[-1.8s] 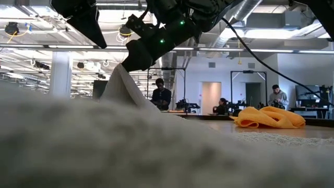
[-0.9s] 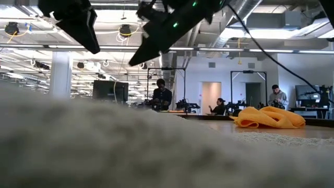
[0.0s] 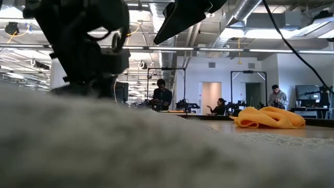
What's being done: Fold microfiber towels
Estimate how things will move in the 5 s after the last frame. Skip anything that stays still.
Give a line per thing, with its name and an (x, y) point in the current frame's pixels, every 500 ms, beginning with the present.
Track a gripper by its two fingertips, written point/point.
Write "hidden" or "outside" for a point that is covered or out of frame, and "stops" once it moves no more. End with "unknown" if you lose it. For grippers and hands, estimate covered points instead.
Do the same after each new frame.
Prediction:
grey microfiber towel: hidden hidden hidden (103, 98) (74, 90) (37, 84) (16, 87) (9, 88) hidden hidden hidden
robot's left gripper: (114, 114)/(106, 124) (124, 112)/(119, 121) (121, 117)/(120, 119) (118, 99)/(117, 99) (75, 82)/(75, 82) (28, 50)/(27, 50) outside outside outside stops
robot's right gripper: (161, 38)/(156, 42) (161, 39)/(156, 43) (161, 39)/(156, 43) (165, 45)/(160, 48) (181, 41)/(173, 44) (181, 33)/(174, 38) (182, 33)/(176, 39) (181, 35)/(176, 40) (184, 30)/(177, 36) stops

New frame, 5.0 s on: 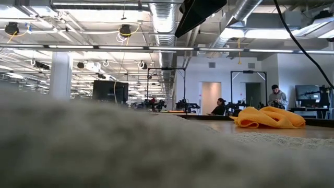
robot's left gripper: outside outside outside outside outside outside outside (50, 51)/(44, 55) (69, 79)/(60, 82) (74, 94)/(67, 93) (78, 107)/(71, 106)
robot's right gripper: (184, 29)/(177, 35) (184, 29)/(177, 36) (184, 29)/(177, 36) (184, 29)/(177, 36) (184, 29)/(177, 36) (184, 29)/(177, 35) (203, 14)/(197, 24) (207, 36)/(204, 42) (214, 39)/(209, 44) stops

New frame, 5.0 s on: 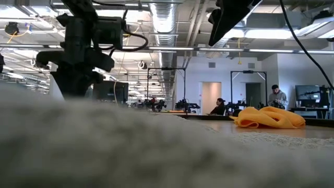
green microfiber towel: hidden hidden hidden hidden hidden hidden (94, 87) (90, 86) stops
robot's left gripper: (78, 107)/(71, 106) (76, 106)/(69, 103) (77, 106)/(71, 104) (67, 113)/(60, 111) (61, 113)/(61, 113) (90, 76)/(90, 76) (85, 48)/(85, 48) (81, 46)/(81, 46) stops
robot's right gripper: (216, 40)/(210, 45) (215, 42)/(209, 46) (215, 43)/(209, 47) (214, 43)/(209, 47) (211, 41)/(207, 46) (198, 42)/(194, 47) (136, 55)/(136, 51) (106, 66)/(114, 61) (112, 76)/(121, 69) (111, 86)/(119, 79) (116, 100)/(125, 92)

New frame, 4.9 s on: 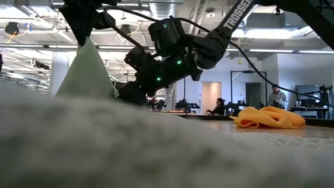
green microfiber towel: (88, 85) (90, 80) (93, 75) (90, 73) (90, 73) (119, 74) (156, 70) (157, 72) (169, 79) (194, 85) (209, 87)
robot's left gripper: (83, 46)/(83, 46) (83, 46)/(83, 46) (93, 27)/(93, 27) (82, 20)/(82, 20) (72, 26)/(72, 26) (71, 52)/(71, 52) (110, 54)/(110, 54) (114, 54)/(111, 55) (107, 49)/(100, 46) (146, 54)/(140, 53) (148, 70)/(145, 71)
robot's right gripper: (116, 101)/(125, 92) (105, 97)/(115, 93) (113, 96)/(123, 92) (118, 101)/(127, 97) (129, 86)/(129, 86) (163, 48)/(163, 48) (178, 31)/(178, 31) (181, 36)/(181, 35) (182, 38)/(182, 38) (182, 38)/(182, 38) (188, 46)/(188, 46)

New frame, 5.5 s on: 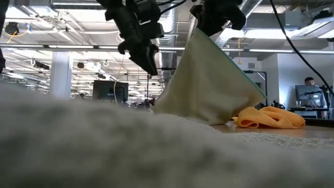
green microfiber towel: (207, 89) (208, 89) (208, 89) (207, 90) (207, 90) (207, 90) (205, 91) (190, 89) (162, 78) (160, 79) (157, 82)
robot's left gripper: (157, 74)/(154, 74) (169, 81)/(166, 83) (174, 81)/(171, 82) (163, 94)/(158, 95) (154, 111)/(150, 112) (146, 114)/(142, 116) (145, 110)/(145, 110) (138, 71)/(138, 71) (134, 33)/(134, 33) (131, 34)/(131, 34) (113, 35)/(113, 35)
robot's right gripper: (192, 44)/(192, 44) (193, 45)/(193, 45) (193, 45)/(193, 45) (194, 45)/(193, 45) (194, 45)/(193, 45) (194, 45)/(193, 45) (197, 48)/(197, 48) (207, 55)/(207, 55) (198, 38)/(198, 37) (203, 44)/(203, 44) (202, 52)/(202, 52)

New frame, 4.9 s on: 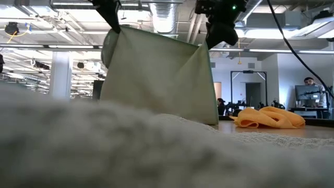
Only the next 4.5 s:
green microfiber towel: (159, 81) (149, 85) (139, 88) (130, 92) (138, 100) (146, 103) (151, 105) (157, 106) (168, 110) (177, 114)
robot's left gripper: (117, 33)/(117, 33) (96, 54)/(96, 54) (67, 68)/(67, 68) (35, 57)/(35, 57) (53, 77)/(53, 77) (83, 83)/(83, 83) (94, 87)/(94, 87) (104, 87)/(104, 87) (106, 87)/(105, 88) (107, 96)/(104, 97)
robot's right gripper: (203, 52)/(203, 52) (203, 47)/(203, 47) (204, 75)/(204, 75) (213, 76)/(212, 76) (207, 88)/(207, 88) (202, 90)/(202, 90) (202, 95)/(202, 94) (203, 95)/(203, 94) (202, 97)/(203, 93) (196, 96)/(200, 90)

